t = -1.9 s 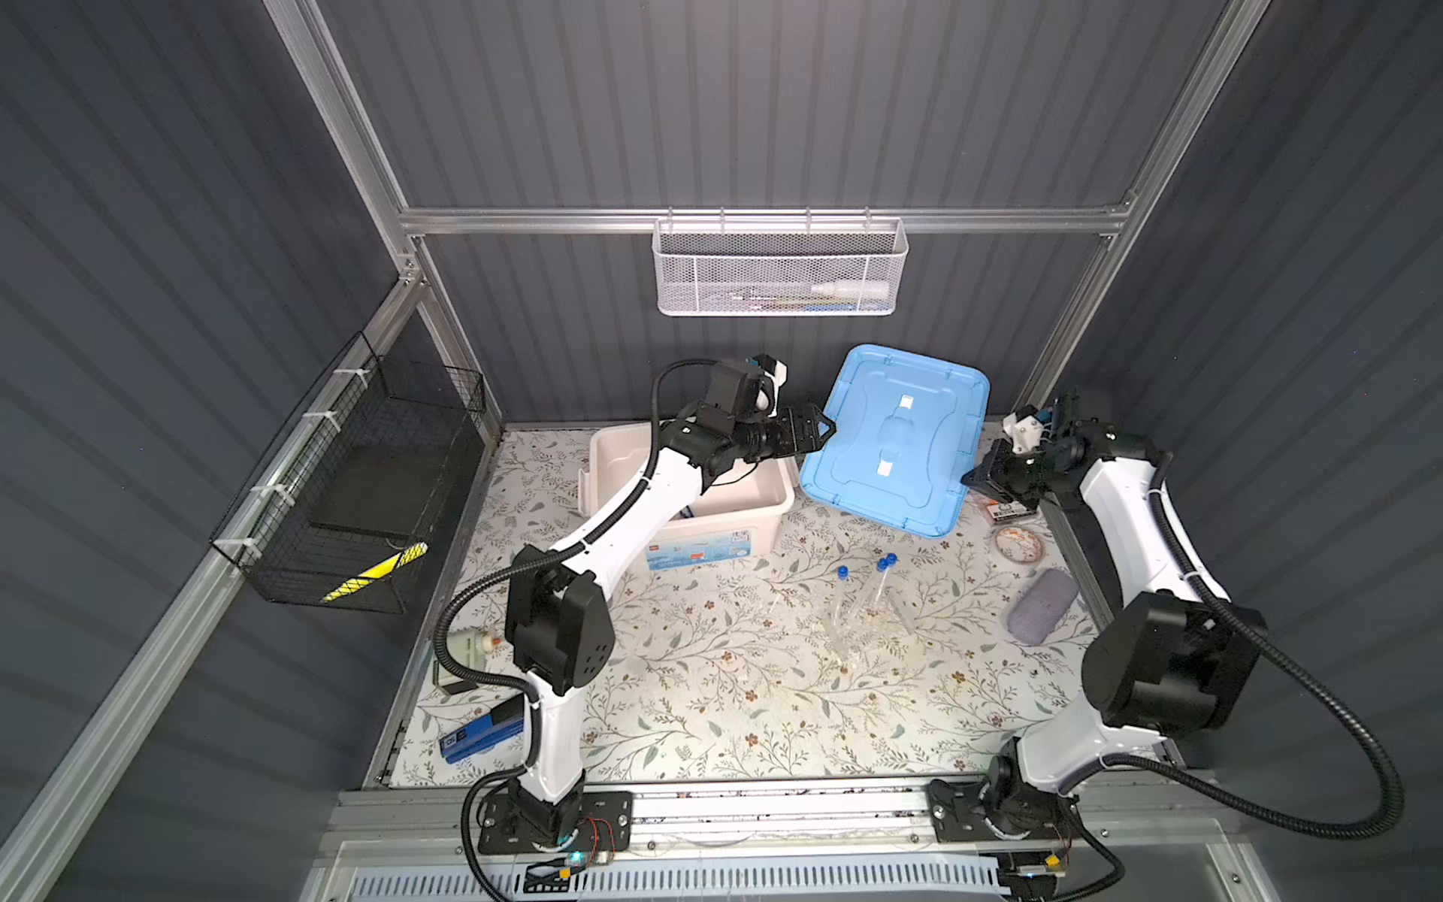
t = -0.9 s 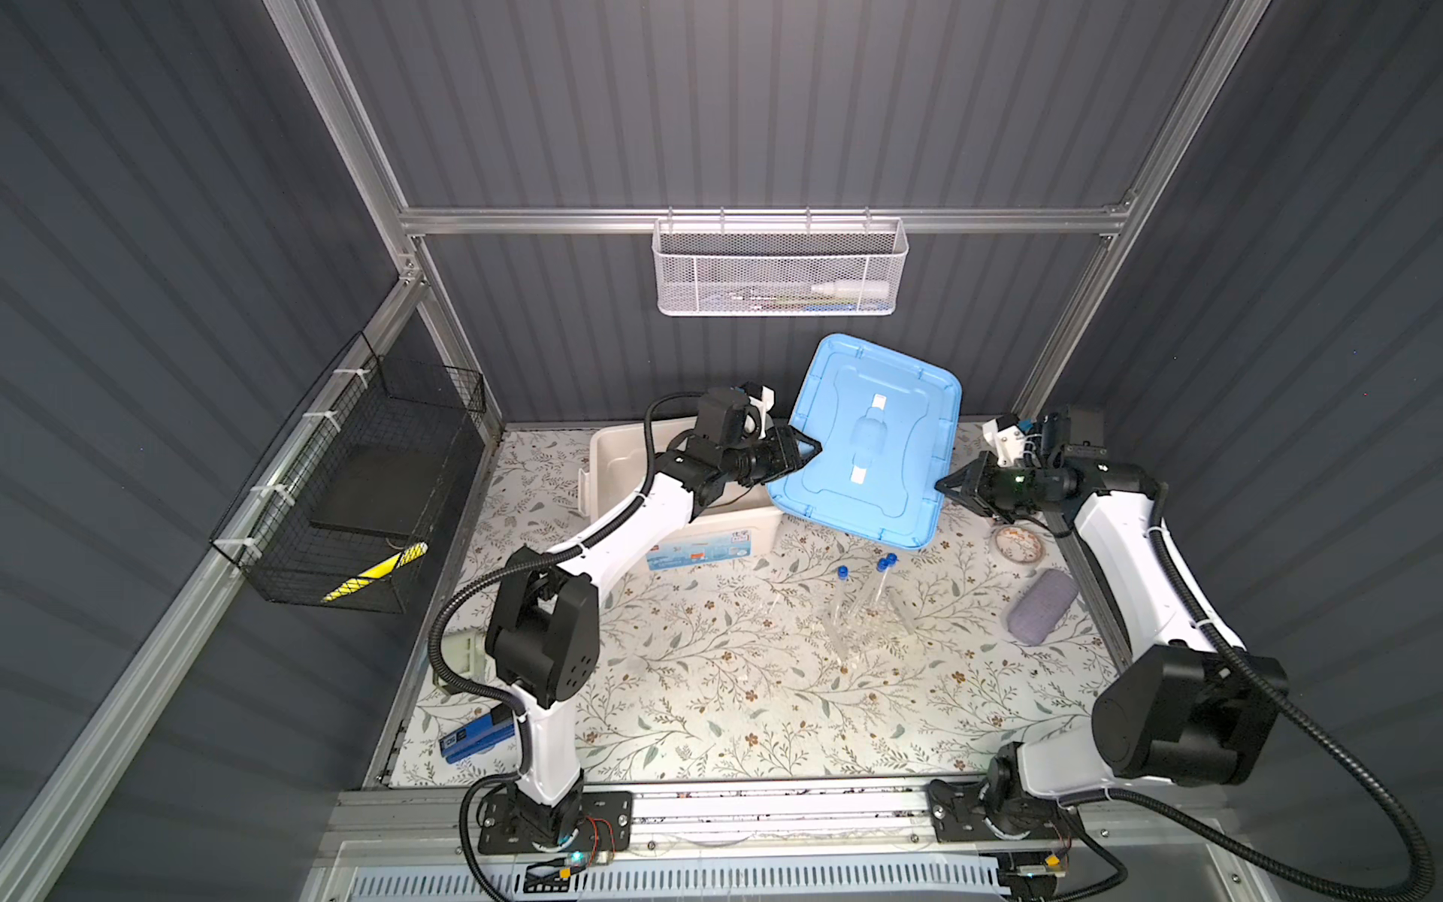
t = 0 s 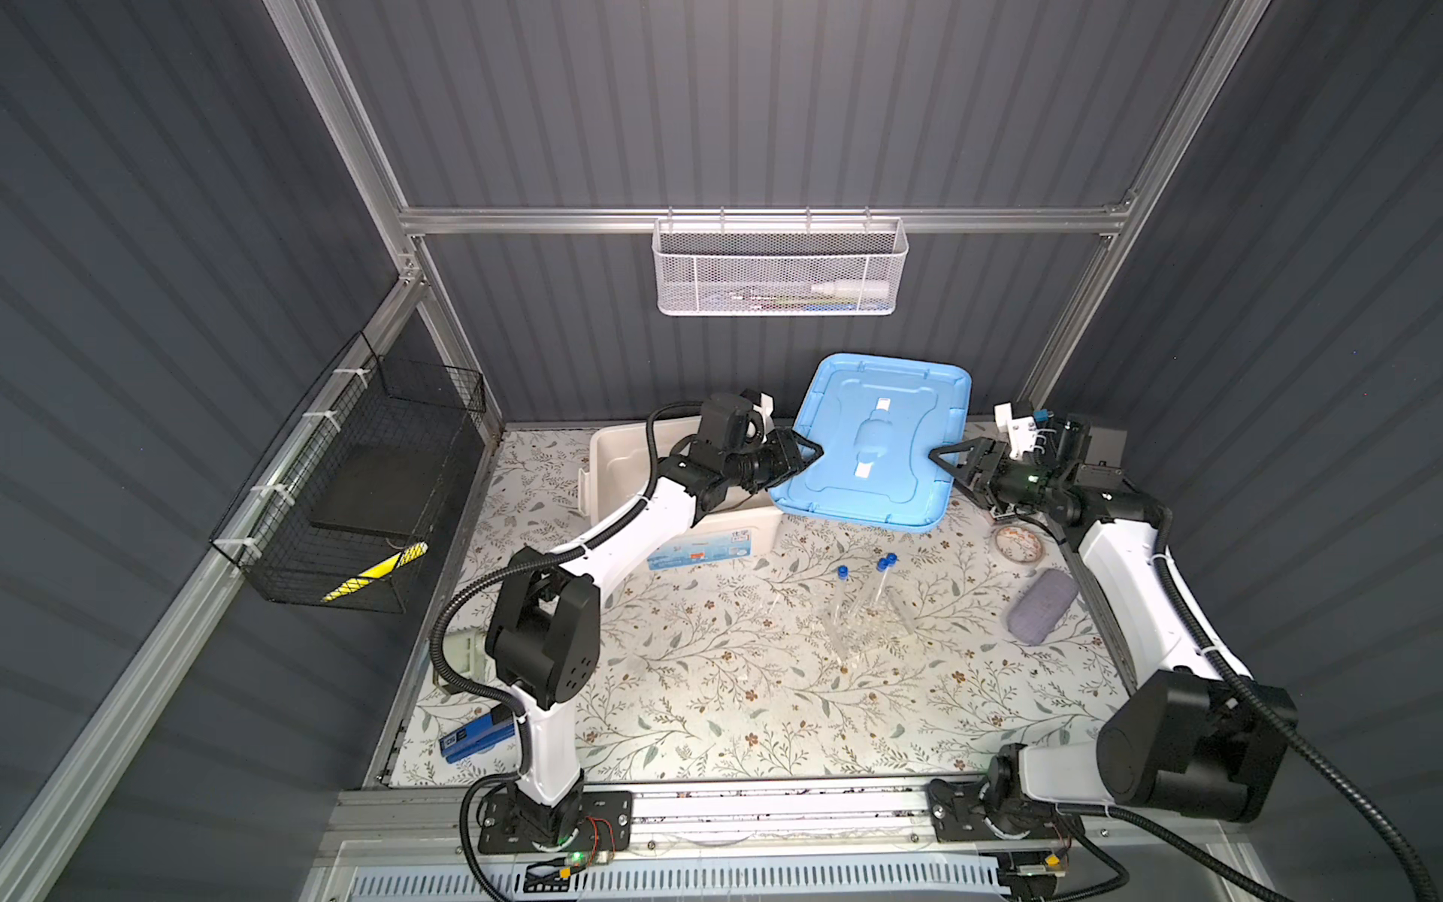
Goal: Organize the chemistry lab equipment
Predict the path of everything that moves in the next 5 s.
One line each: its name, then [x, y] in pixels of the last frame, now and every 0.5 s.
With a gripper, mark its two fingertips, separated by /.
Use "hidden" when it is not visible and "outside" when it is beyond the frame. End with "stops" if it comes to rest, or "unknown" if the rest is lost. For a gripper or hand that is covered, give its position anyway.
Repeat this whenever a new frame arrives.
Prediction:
blue plastic lid: [875, 442] [875, 440] [875, 437] [886, 435] [878, 387] [824, 374] [763, 389] [727, 428] [696, 448] [677, 469] [678, 468]
robot's left gripper: [805, 463]/[823, 451] [809, 463]/[828, 451] [803, 460]/[829, 445] [750, 433]/[796, 412] [743, 387]/[795, 365] [720, 351]/[761, 316] [661, 362]/[692, 319] [641, 429]/[670, 385] [613, 486]/[638, 446] [606, 494]/[618, 472] [609, 497]/[614, 485]
robot's right gripper: [930, 455]/[940, 471] [929, 443]/[932, 451] [930, 442]/[931, 448] [940, 441]/[943, 446] [929, 401]/[937, 401] [854, 389]/[863, 382] [788, 411]/[793, 403] [742, 441]/[745, 434] [707, 471]/[710, 464] [689, 486]/[691, 479] [685, 510]/[692, 485]

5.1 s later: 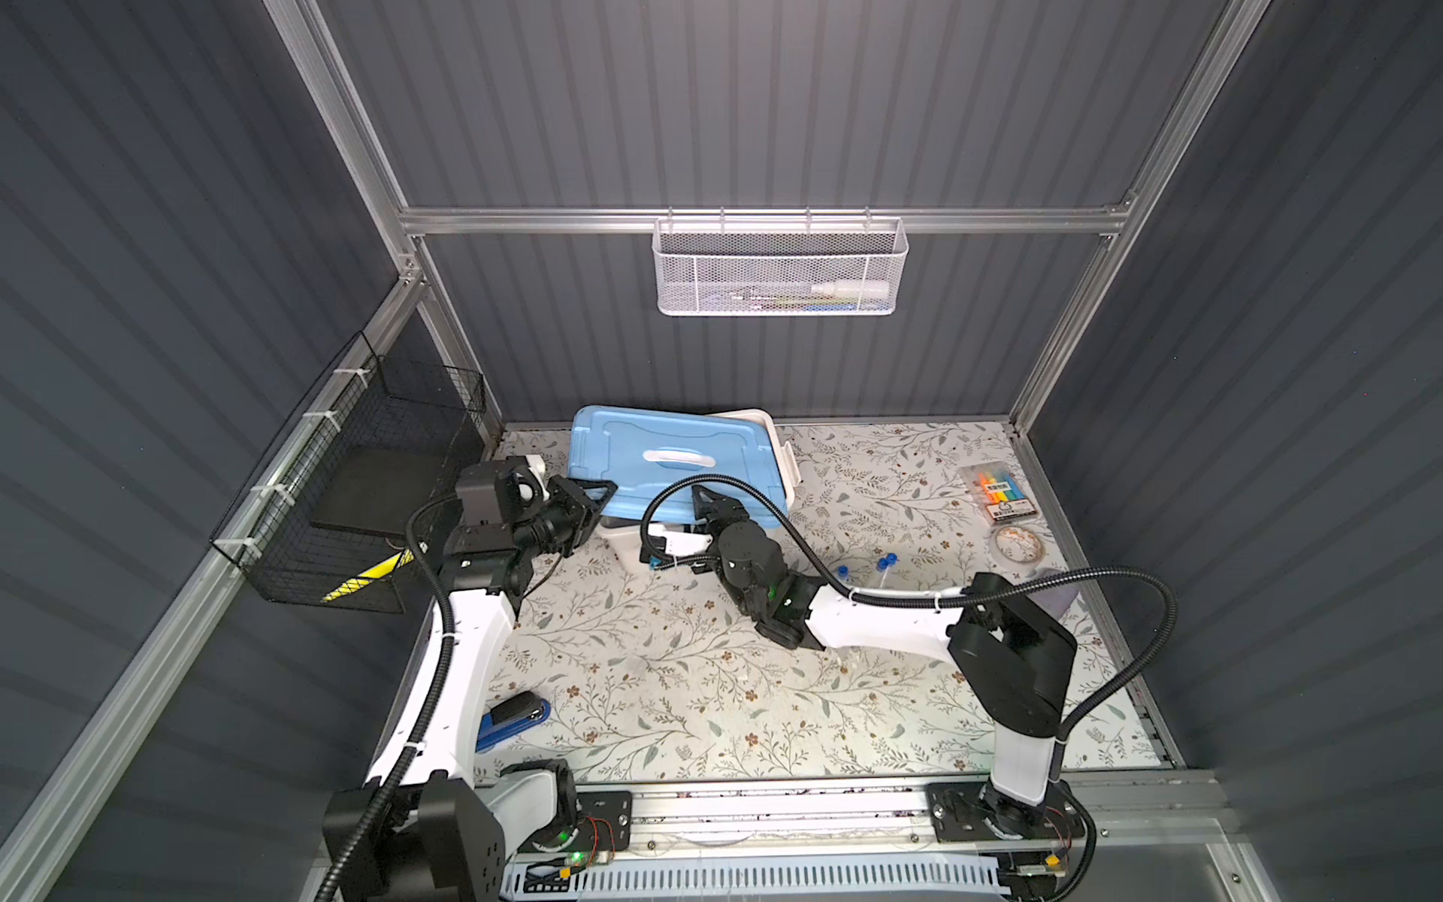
robot's left gripper: [608, 498]/[613, 486] [608, 494]/[611, 483] [607, 486]/[610, 476] [602, 471]/[605, 462] [604, 483]/[607, 474] [606, 513]/[610, 504] [620, 507]/[623, 498] [632, 515]/[638, 504] [607, 526]/[630, 498] [584, 529]/[620, 497] [588, 514]/[622, 490]
robot's right gripper: [685, 515]/[693, 486] [698, 540]/[719, 486] [773, 476]/[821, 443] [781, 487]/[826, 476] [780, 484]/[818, 483] [772, 495]/[805, 500] [769, 489]/[801, 493] [774, 488]/[801, 493] [768, 474]/[792, 479] [762, 463]/[787, 468] [762, 462]/[787, 467]

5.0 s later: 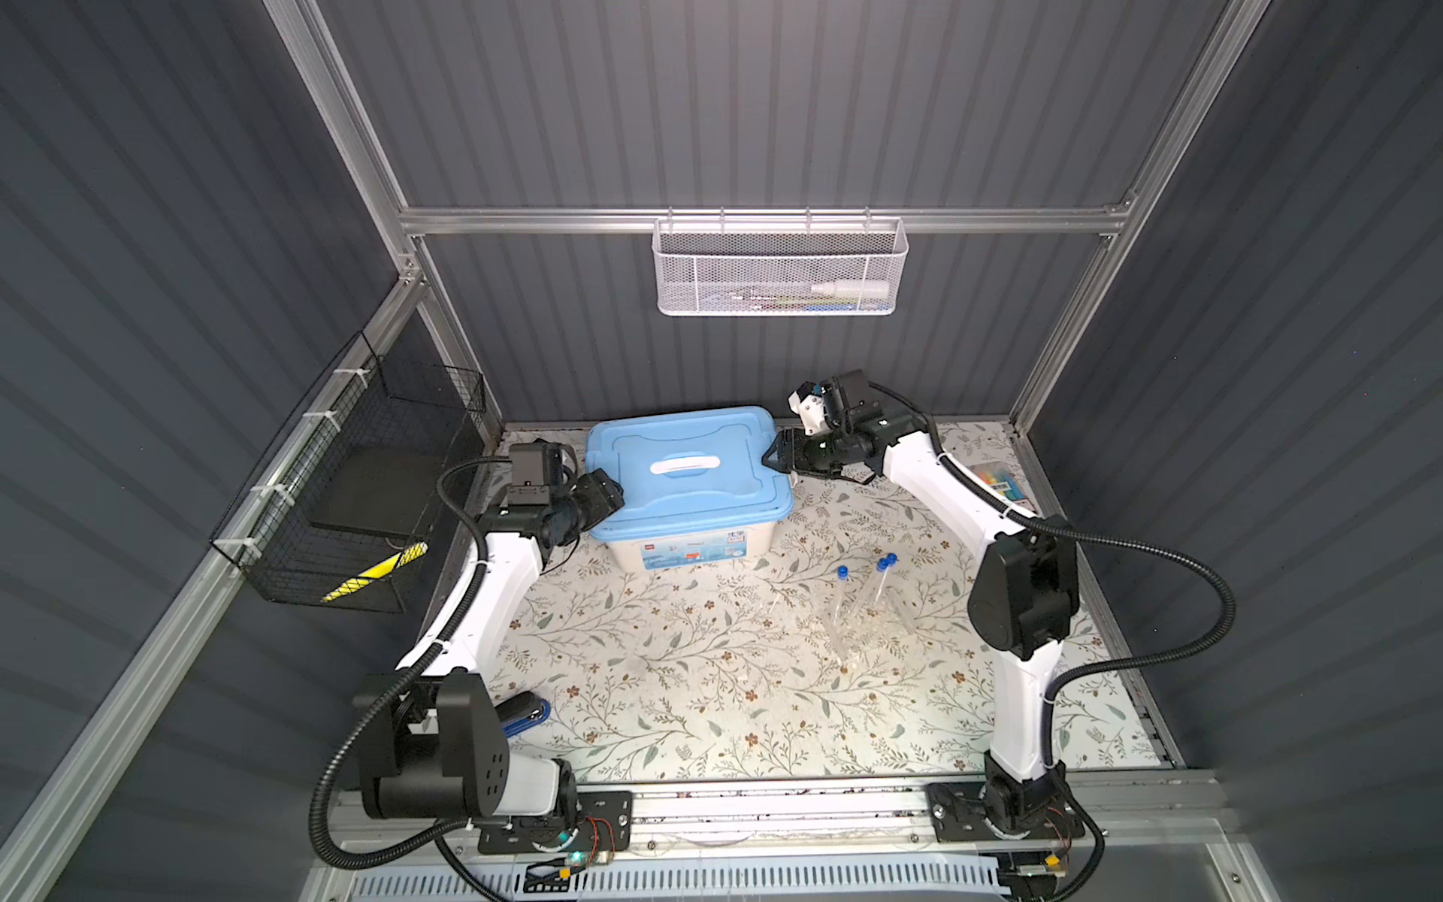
white storage bin: [685, 492] [685, 492] [685, 492] [686, 491] [701, 489] [713, 487] stops
robot's left gripper: [588, 513]/[622, 490] [589, 505]/[622, 484] [557, 498]/[605, 468] [575, 509]/[618, 482] [595, 500]/[630, 478] [602, 493]/[640, 473] [599, 492]/[639, 470] [604, 489]/[640, 467] [604, 480]/[639, 458] [610, 475]/[644, 454] [618, 473]/[652, 453]
robot's right gripper: [762, 461]/[787, 465] [762, 451]/[787, 456] [774, 451]/[807, 460] [765, 457]/[788, 468] [771, 461]/[791, 471] [782, 457]/[809, 469] [797, 460]/[828, 472] [789, 457]/[810, 470] [790, 457]/[810, 470] [787, 446]/[807, 458] [778, 440]/[799, 451]

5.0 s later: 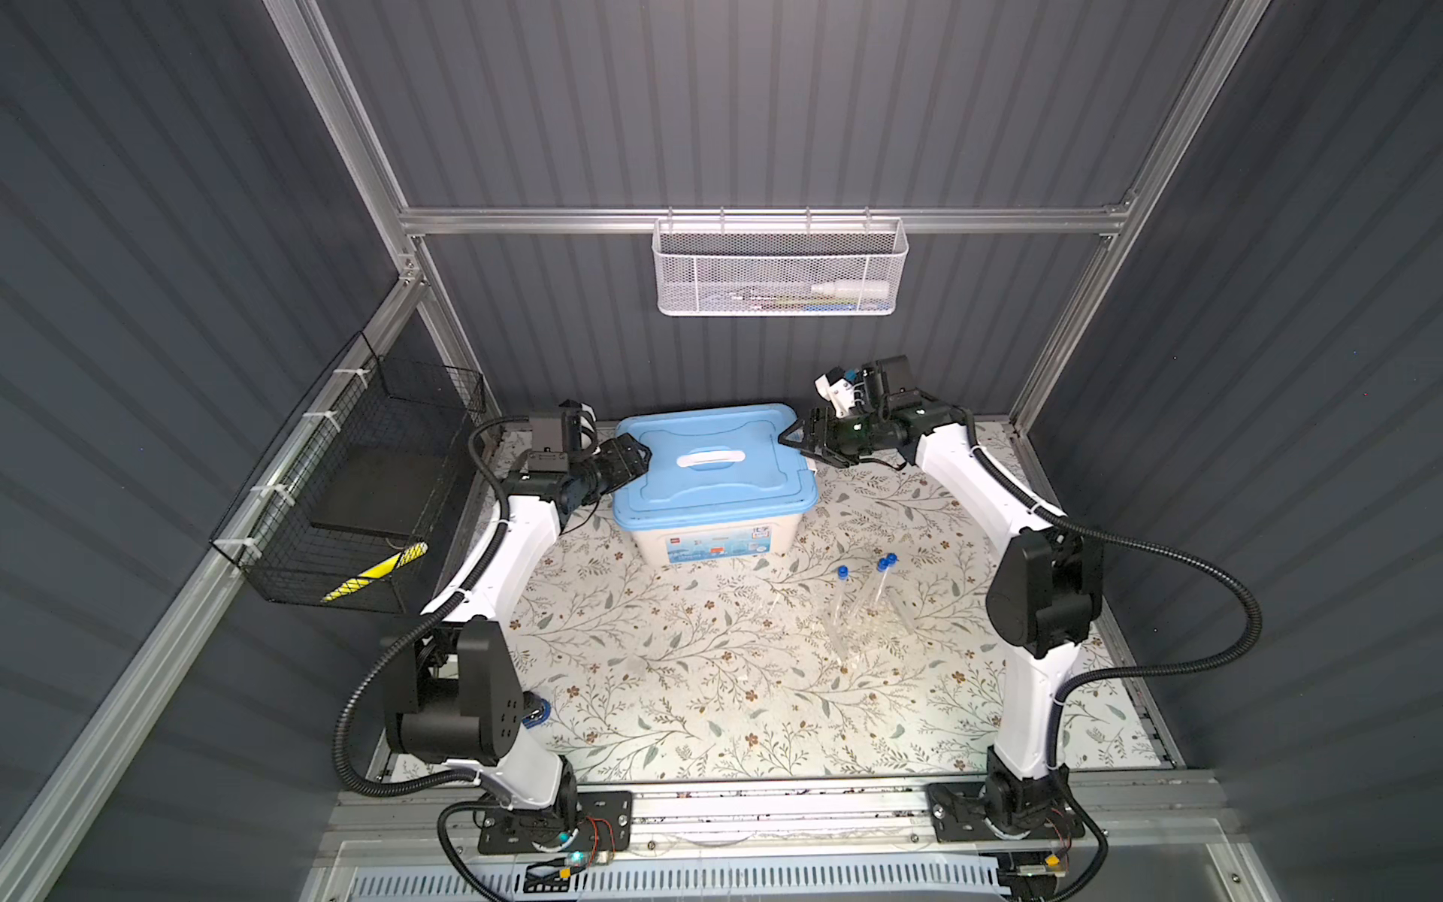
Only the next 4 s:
robot's left gripper: [617, 473]/[651, 453] [618, 473]/[652, 453] [618, 473]/[652, 453] [618, 472]/[652, 452] [619, 472]/[652, 451] [621, 466]/[654, 446] [620, 463]/[663, 439] [550, 493]/[610, 476] [540, 569]/[598, 561]
robot's right gripper: [778, 440]/[799, 451] [778, 443]/[801, 454] [791, 438]/[815, 451] [783, 441]/[804, 454] [782, 441]/[802, 454] [774, 439]/[795, 452] [774, 436]/[806, 451] [912, 469]/[968, 470] [935, 544]/[992, 549]

